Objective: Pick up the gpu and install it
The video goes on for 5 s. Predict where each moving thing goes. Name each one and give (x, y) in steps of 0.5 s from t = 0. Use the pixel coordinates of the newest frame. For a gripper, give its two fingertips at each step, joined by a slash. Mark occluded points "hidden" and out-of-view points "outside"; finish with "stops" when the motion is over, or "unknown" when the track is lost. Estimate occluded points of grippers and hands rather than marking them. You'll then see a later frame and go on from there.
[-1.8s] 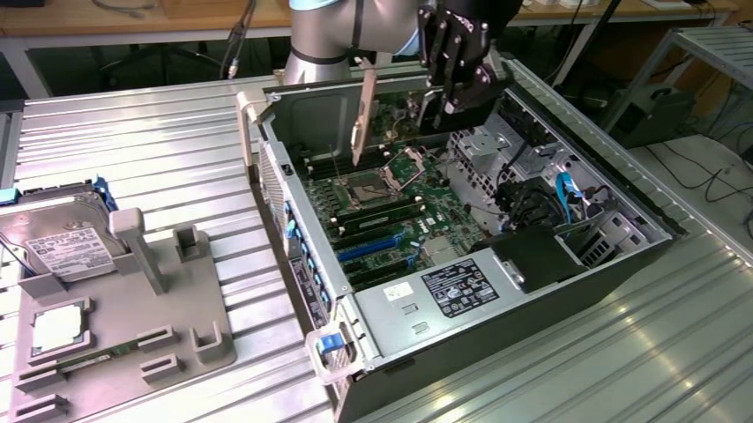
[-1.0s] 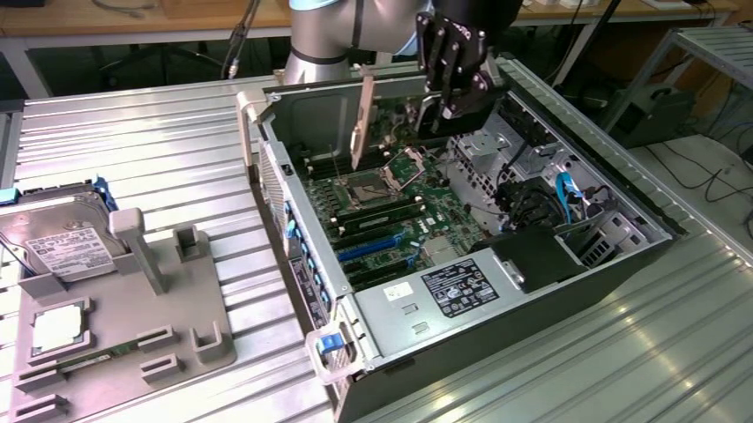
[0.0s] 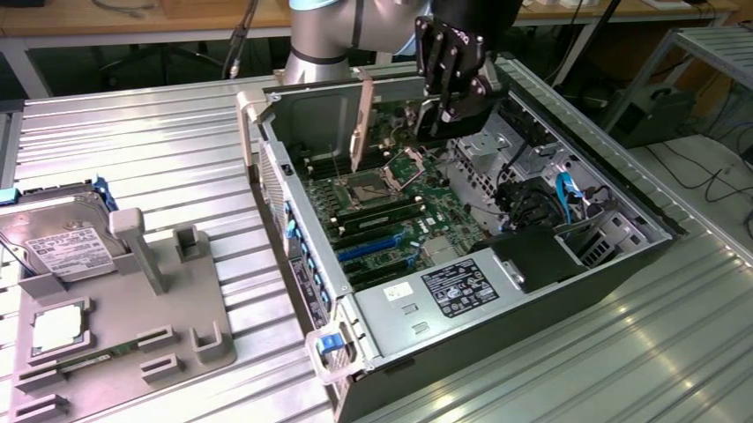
graphics card with metal bracket: (419, 120) (418, 123) (417, 126) (416, 129) (416, 131) (415, 133) (414, 136) (413, 138) (412, 140) stops
gripper: (430, 122)/(438, 132) (429, 125)/(437, 135) (428, 127)/(436, 138) (428, 129)/(435, 140) (427, 133)/(434, 143) (426, 134)/(434, 145) (426, 136)/(433, 147) (425, 137)/(433, 148) (425, 139)/(432, 150) (424, 143)/(431, 153) (424, 145)/(431, 156)

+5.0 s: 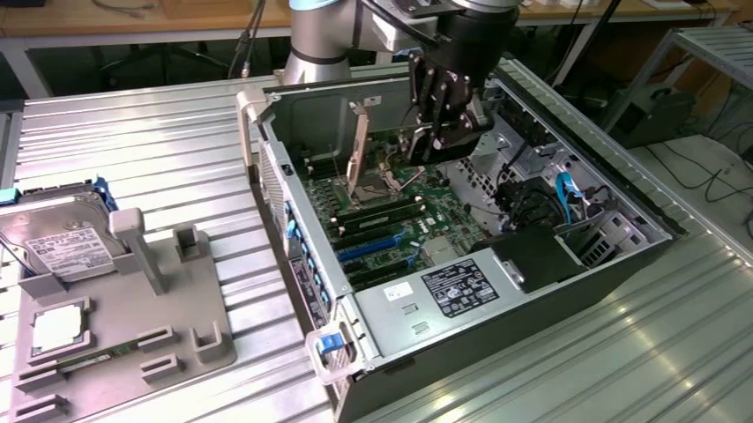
graphics card with metal bracket: (411, 145) (410, 147) (408, 150) (407, 153) (406, 155) (403, 160) (397, 166) (390, 174) (384, 183) (379, 194) (374, 204)
gripper: (424, 145)/(431, 156) (422, 148)/(430, 159) (421, 153)/(428, 164) (421, 156)/(428, 167) (419, 157)/(427, 167) (415, 162)/(422, 173) (410, 168)/(417, 179) (400, 175)/(407, 186) (398, 180)/(405, 191) (398, 182)/(405, 193) (388, 198)/(394, 208)

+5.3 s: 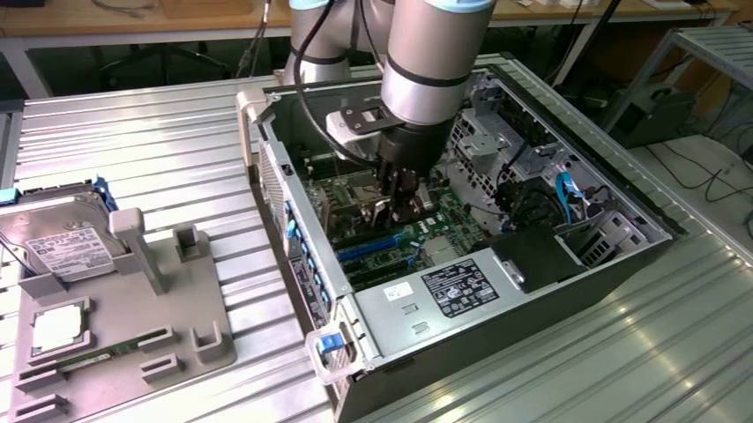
graphics card with metal bracket: (371, 210) (369, 216) (368, 221) (366, 226) stops
gripper: (387, 210)/(393, 221) (378, 225)/(383, 235) (373, 231)/(378, 242) stops

